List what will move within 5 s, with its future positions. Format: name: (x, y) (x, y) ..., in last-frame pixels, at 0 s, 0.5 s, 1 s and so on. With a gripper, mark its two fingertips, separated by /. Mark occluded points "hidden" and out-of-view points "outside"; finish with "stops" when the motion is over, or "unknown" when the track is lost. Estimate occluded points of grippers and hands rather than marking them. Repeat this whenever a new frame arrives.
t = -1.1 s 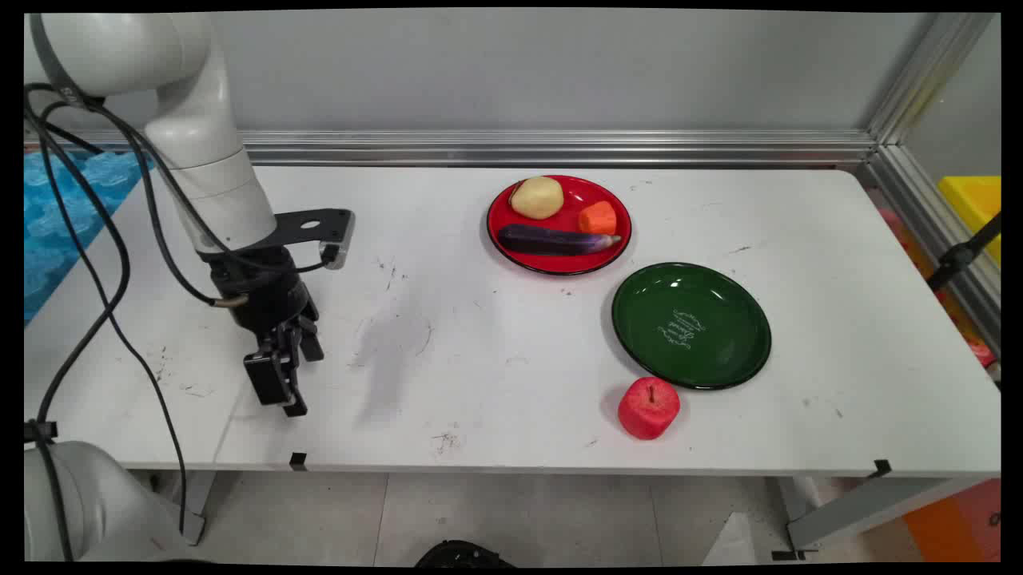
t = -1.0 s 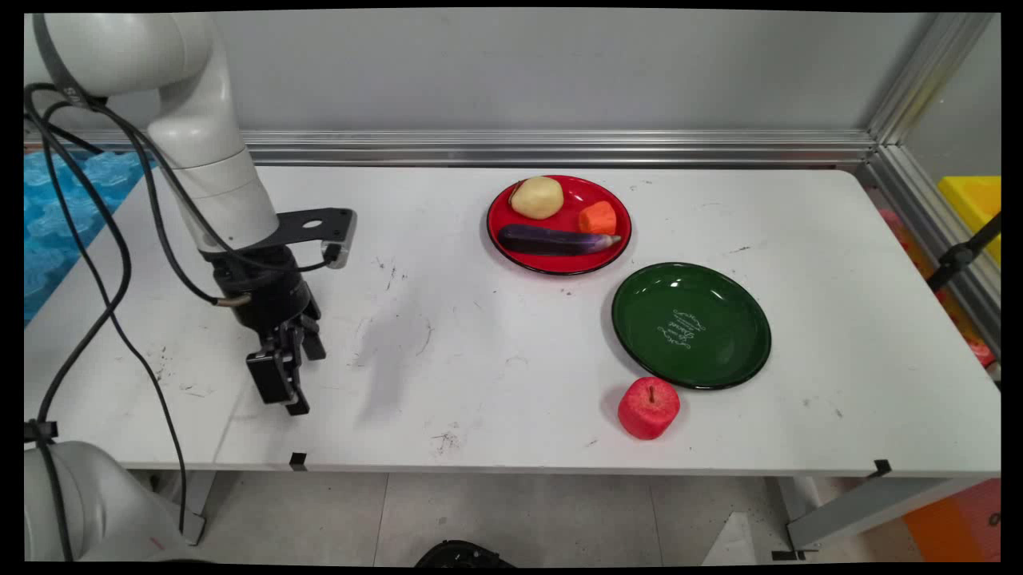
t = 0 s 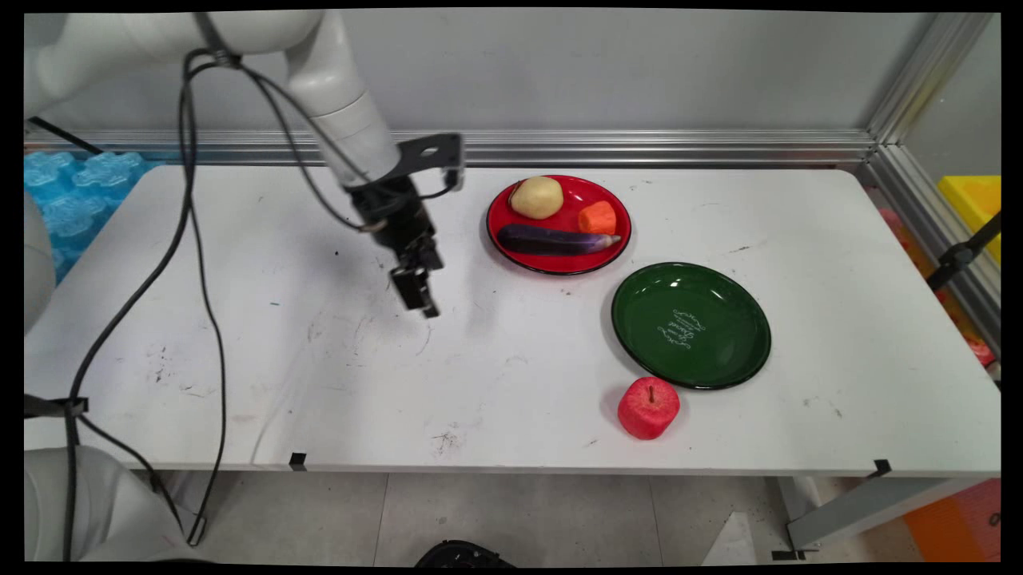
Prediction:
purple eggplant: (555, 241) (555, 241) (555, 241) (555, 241) (555, 243) (558, 239) (563, 230) (564, 232) (534, 256) (503, 280) (498, 285)
black robot gripper: (432, 315)/(436, 267) (494, 266)/(493, 222) (524, 245)/(526, 204) (535, 248)/(541, 207) (538, 253)/(544, 221) (543, 245)/(548, 228) (547, 235)/(552, 219) (548, 236)/(552, 218) (519, 260)/(523, 242) (488, 285)/(493, 267) (482, 290)/(488, 273)

